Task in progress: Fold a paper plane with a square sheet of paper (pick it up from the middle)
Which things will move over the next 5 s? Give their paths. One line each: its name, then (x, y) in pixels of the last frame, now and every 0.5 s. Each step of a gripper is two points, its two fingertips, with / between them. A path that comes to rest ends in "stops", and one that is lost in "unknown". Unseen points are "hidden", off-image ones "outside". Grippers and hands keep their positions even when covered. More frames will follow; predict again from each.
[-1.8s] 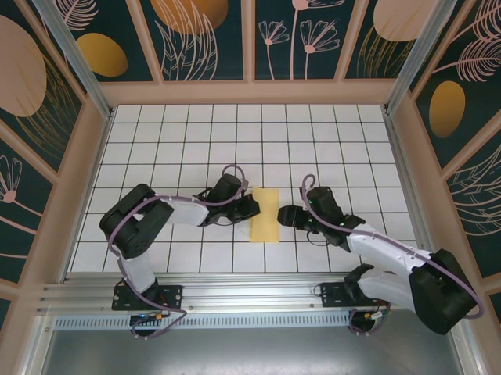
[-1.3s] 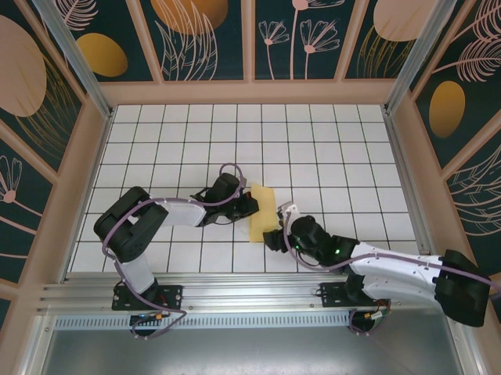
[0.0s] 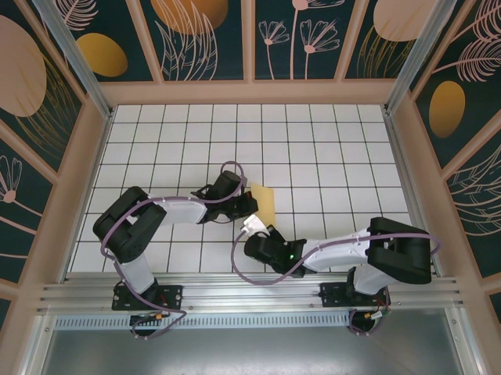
robot's left gripper: (257, 208)/(257, 208) (240, 194)/(252, 189) (233, 207)/(238, 205) (240, 207)/(243, 206) (240, 208)/(243, 206) (249, 219)/(250, 218) (252, 224)/(253, 224) (253, 225)/(254, 224) (255, 223)/(255, 222) (255, 219)/(255, 219) (254, 218)/(254, 218)
robot's right gripper: (255, 232)/(256, 231) (256, 225)/(257, 224) (272, 216)/(273, 216) (266, 218)/(266, 218) (265, 220)/(266, 220) (270, 227)/(270, 228) (271, 229)/(272, 229) (273, 228)/(273, 228) (276, 220)/(276, 220) stops

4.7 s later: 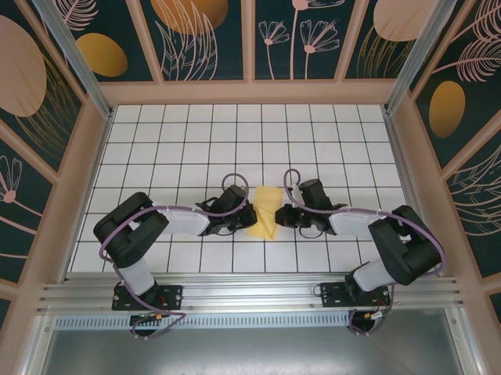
robot's left gripper: (254, 218)/(254, 218) (254, 218)/(254, 218) (253, 218)/(254, 217) (253, 218)/(254, 217) (252, 218)/(254, 217) (252, 204)/(258, 202) (265, 204)/(269, 202) (261, 207)/(265, 205) (258, 209)/(262, 208) stops
robot's right gripper: (275, 218)/(275, 218) (275, 215)/(276, 215) (276, 216)/(276, 216) (275, 214)/(276, 215) (275, 215)/(276, 215) (275, 215)/(275, 215) (275, 214)/(275, 214) (274, 214)/(274, 214) (273, 214)/(274, 214) (274, 207)/(276, 208) (267, 224)/(268, 224)

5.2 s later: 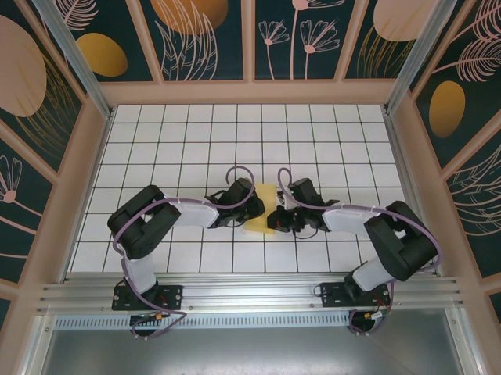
robot's right gripper: (266, 225)/(267, 225) (271, 229)/(271, 229) (274, 230)/(274, 230) (264, 225)/(264, 225) (270, 232)/(270, 232) (276, 236)/(276, 236) (268, 227)/(268, 227) (277, 238)/(277, 238) (269, 224)/(269, 224) stops

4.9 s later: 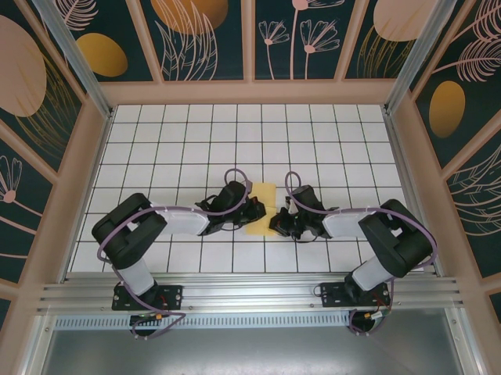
robot's left gripper: (265, 211)/(265, 211) (264, 218)/(265, 217) (262, 216)/(262, 216) (255, 210)/(256, 210) (250, 205)/(250, 205) (235, 195)/(235, 195) (255, 197)/(256, 197) (254, 209)/(254, 208) stops
robot's right gripper: (270, 228)/(270, 228) (269, 228)/(270, 228) (269, 228)/(270, 228) (269, 227)/(269, 227) (268, 227)/(269, 227) (268, 227)/(269, 227) (268, 226)/(268, 227) (268, 227)/(269, 227) (260, 220)/(260, 220) (265, 228)/(265, 228) (274, 233)/(277, 234)

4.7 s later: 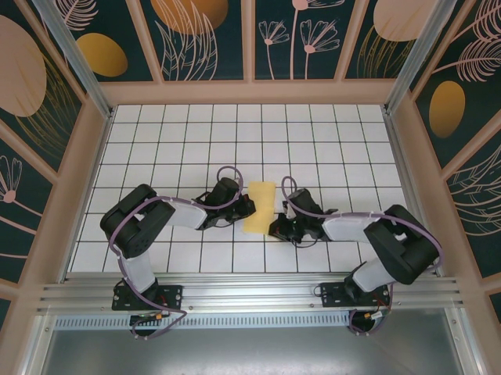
robot's right gripper: (269, 234)/(270, 234) (274, 218)/(280, 222) (270, 212)/(276, 216) (267, 210)/(272, 213) (268, 211)/(274, 215) (268, 210)/(273, 214) (268, 210)/(274, 214) (268, 211)/(273, 215) (266, 210)/(272, 214) (265, 211)/(270, 214) (263, 208)/(267, 211)

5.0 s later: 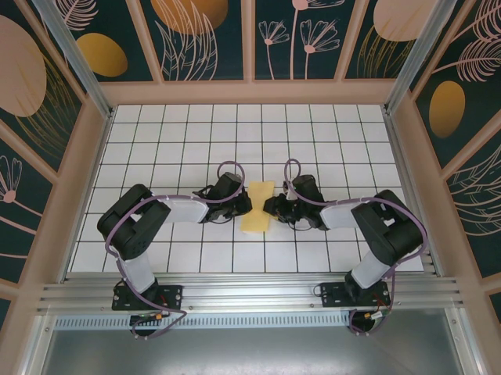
yellow folded paper: (258, 207) (269, 190) (280, 173) (277, 197) (260, 205) stops
robot's left gripper: (248, 206)/(249, 206) (245, 201)/(247, 201) (219, 189)/(225, 187) (182, 197)/(189, 192) (172, 204)/(180, 198) (239, 189)/(242, 188) (245, 196)/(248, 195) stops
robot's right gripper: (263, 208)/(267, 211) (265, 211)/(265, 211) (278, 179)/(279, 179) (282, 204)/(283, 203) (234, 205)/(246, 203) (277, 196)/(286, 200) (271, 204)/(280, 208) (269, 208)/(278, 212) (265, 211)/(274, 216) (262, 209)/(270, 214) (262, 198)/(268, 202)

